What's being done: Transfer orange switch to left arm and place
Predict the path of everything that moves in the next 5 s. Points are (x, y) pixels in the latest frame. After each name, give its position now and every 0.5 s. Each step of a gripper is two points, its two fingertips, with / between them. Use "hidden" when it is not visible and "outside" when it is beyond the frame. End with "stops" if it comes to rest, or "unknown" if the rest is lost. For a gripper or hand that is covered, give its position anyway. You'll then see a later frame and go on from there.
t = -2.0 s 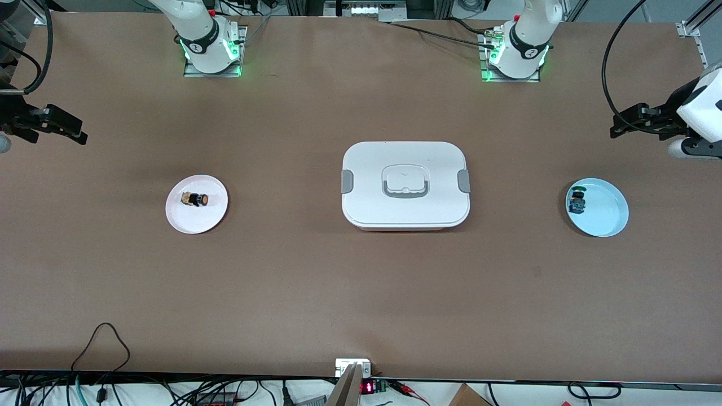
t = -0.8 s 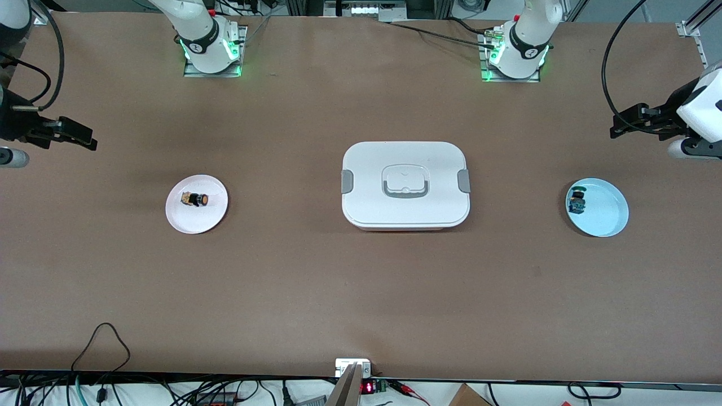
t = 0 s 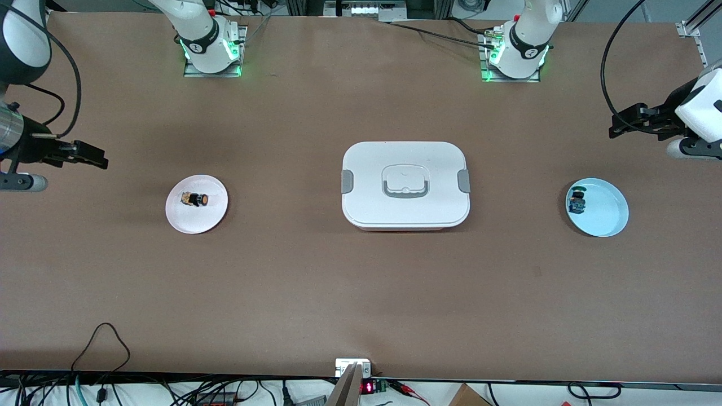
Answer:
robot's right gripper: (64, 164)/(105, 166) (102, 187)/(140, 186) (132, 195)/(166, 194) (150, 198)/(182, 196) (164, 200)/(195, 198) (171, 201)/(201, 199) (176, 199)/(205, 198) (178, 199)/(206, 198) (180, 199)/(208, 198) (184, 199)/(206, 199) (180, 203)/(202, 203)

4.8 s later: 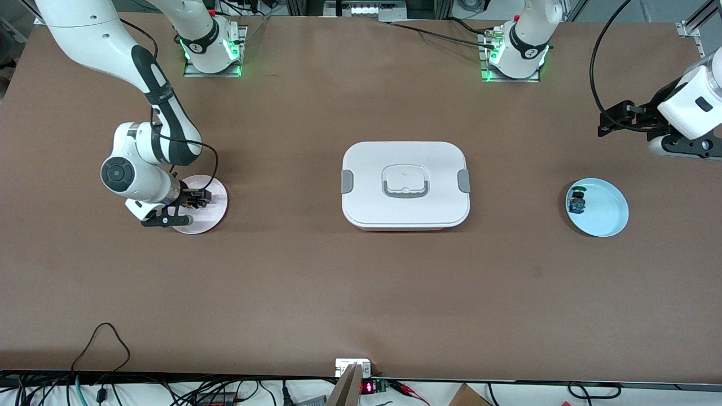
orange and black switch: (194, 200) (185, 198) (185, 191) (196, 178) (228, 166) (272, 155) (315, 151) (352, 153) (385, 143) (394, 135) (403, 129)
robot's left gripper: (600, 133)/(645, 137) (600, 133)/(645, 137) (600, 133)/(645, 137) (601, 133)/(646, 137) (604, 135)/(650, 140) (595, 126)/(624, 133) (556, 128)/(551, 138) (468, 157)/(466, 158) (425, 156)/(427, 156) (421, 149)/(422, 145) (411, 147)/(413, 142)
robot's right gripper: (184, 201)/(205, 201) (170, 203)/(193, 202) (161, 200)/(187, 197) (181, 190)/(208, 183) (223, 178)/(245, 159) (266, 168)/(278, 139) (326, 167)/(327, 132) (366, 174)/(366, 139) (395, 160)/(395, 124) (406, 151)/(406, 114) (413, 148)/(413, 111)

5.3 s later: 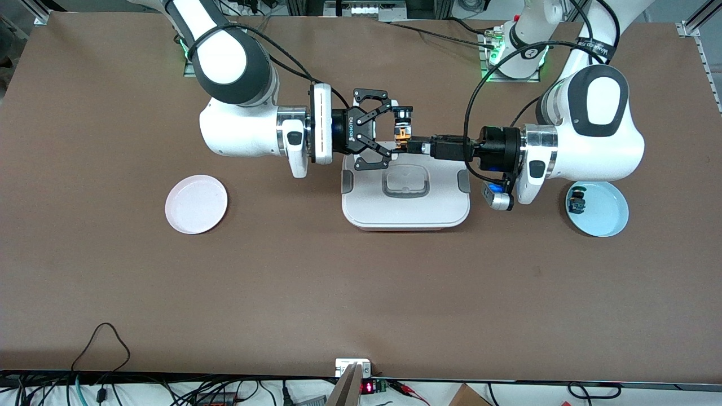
orange and black switch: (403, 129) (403, 129) (403, 129) (403, 129) (406, 129) (421, 131) (496, 136) (577, 144) (608, 168) (603, 183) (608, 192)
robot's left gripper: (408, 146)/(409, 142) (406, 146)/(408, 143) (406, 146)/(407, 144) (406, 146)/(407, 143) (406, 146)/(407, 143) (423, 148)/(424, 146) (498, 150)/(502, 148) (575, 153)/(588, 152) (600, 177)/(616, 177) (598, 188)/(612, 189) (602, 199)/(616, 201)
robot's right gripper: (413, 148)/(413, 112) (414, 148)/(414, 111) (414, 150)/(414, 112) (415, 150)/(416, 107) (417, 151)/(417, 102) (404, 163)/(406, 114) (374, 178)/(378, 129) (322, 192)/(324, 145) (281, 186)/(279, 144) (235, 183)/(246, 156) (181, 180)/(209, 168)

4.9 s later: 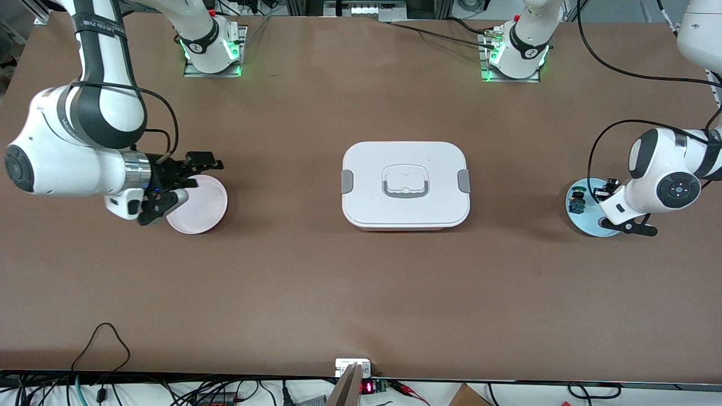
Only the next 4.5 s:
orange and black switch: (607, 191) (609, 197) (609, 203) (611, 208) stops
robot's left gripper: (602, 197)/(616, 199) (605, 204)/(619, 207) (603, 208)/(617, 211) (603, 211)/(628, 217) (628, 219)/(666, 227) (632, 204)/(677, 217) (607, 165)/(654, 180) (613, 146)/(655, 153) (593, 142)/(635, 145) (598, 142)/(642, 145)
robot's right gripper: (198, 183)/(221, 165) (135, 166)/(172, 163) (42, 167)/(84, 169) (49, 165)/(93, 165) (52, 156)/(95, 157) (48, 157)/(92, 159) (46, 157)/(90, 158) (42, 154)/(86, 156) (41, 149)/(85, 151) (42, 148)/(86, 150)

